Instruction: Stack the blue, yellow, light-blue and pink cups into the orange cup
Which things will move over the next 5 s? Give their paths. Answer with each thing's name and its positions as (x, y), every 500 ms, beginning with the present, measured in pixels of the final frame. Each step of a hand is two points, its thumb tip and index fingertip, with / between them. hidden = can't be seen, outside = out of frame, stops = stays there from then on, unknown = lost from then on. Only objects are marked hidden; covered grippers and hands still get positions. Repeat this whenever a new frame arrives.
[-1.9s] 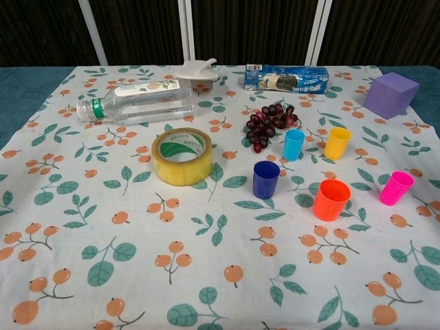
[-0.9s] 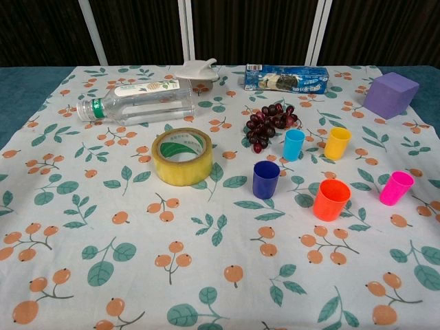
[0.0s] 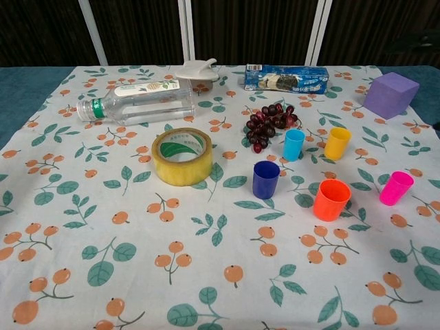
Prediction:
dark blue cup: (265, 179) (265, 179) (265, 179) (265, 179) (265, 179) (266, 181) (294, 162) (327, 163) (346, 179) (345, 187) (333, 198)
silver and black robot hand: (434, 126)/(386, 49) (292, 143)/(257, 93) (265, 166)/(243, 136) (272, 181)/(254, 157) (271, 184)/(255, 162) (272, 184)/(261, 165) (303, 165)/(287, 144) (338, 166)/(319, 144) (358, 182)/(338, 161) (358, 178)/(337, 153) (355, 127)/(329, 83)

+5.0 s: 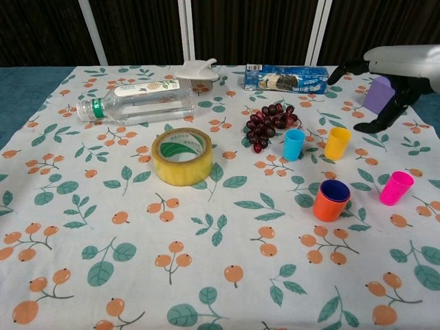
yellow cup: (337, 143) (337, 143) (337, 143) (337, 143) (335, 140) (335, 138) (342, 150) (347, 173) (339, 187) (333, 197) (333, 197)
silver and black robot hand: (355, 127)/(329, 83) (352, 132)/(334, 103) (349, 140)/(336, 120) (345, 143)/(336, 126) (341, 140)/(334, 124) (343, 138)/(333, 120) (353, 152)/(336, 131) (360, 176)/(341, 154) (360, 183)/(332, 145) (331, 159)/(302, 117) (293, 144)/(275, 112)

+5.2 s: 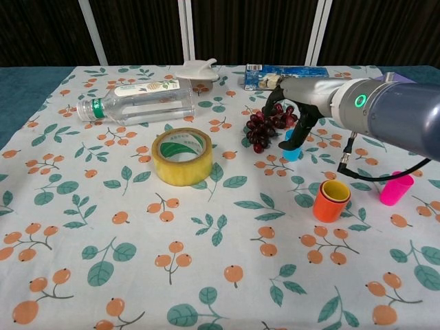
light-blue cup: (294, 145) (294, 145) (293, 145) (294, 142) (308, 124) (342, 155) (349, 170) (349, 182) (335, 198) stops
silver and black robot hand: (280, 145)/(266, 115) (289, 143)/(280, 126) (295, 143)/(288, 128) (297, 141)/(292, 125) (315, 124)/(305, 106) (355, 158)/(339, 136) (362, 173)/(346, 151) (365, 182)/(346, 154) (370, 181)/(337, 128) (400, 172)/(376, 138) (412, 179)/(392, 154)

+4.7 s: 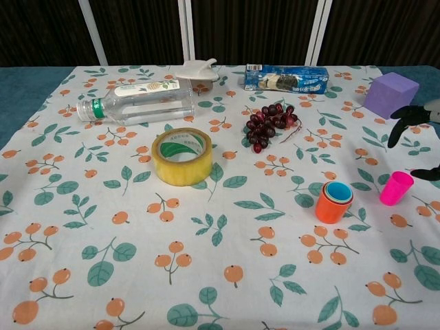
pink cup: (396, 188) (396, 188) (396, 188) (396, 188) (395, 186) (393, 179) (380, 162) (357, 167) (349, 171) (353, 176) (348, 180)
silver and black robot hand: (411, 173)/(390, 146) (413, 182)/(393, 157) (410, 188)/(393, 166) (404, 188)/(390, 170) (401, 186)/(390, 169) (399, 180)/(389, 164) (391, 164)/(376, 146) (367, 169)/(352, 151) (358, 173)/(344, 156) (361, 178)/(348, 160) (360, 183)/(342, 161)

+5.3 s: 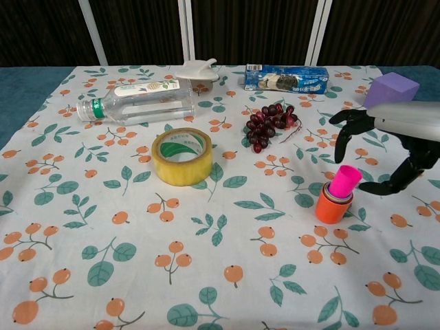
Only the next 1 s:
pink cup: (344, 182) (335, 197) (335, 197)
silver and black robot hand: (360, 186)/(338, 162) (416, 138)/(382, 69) outside

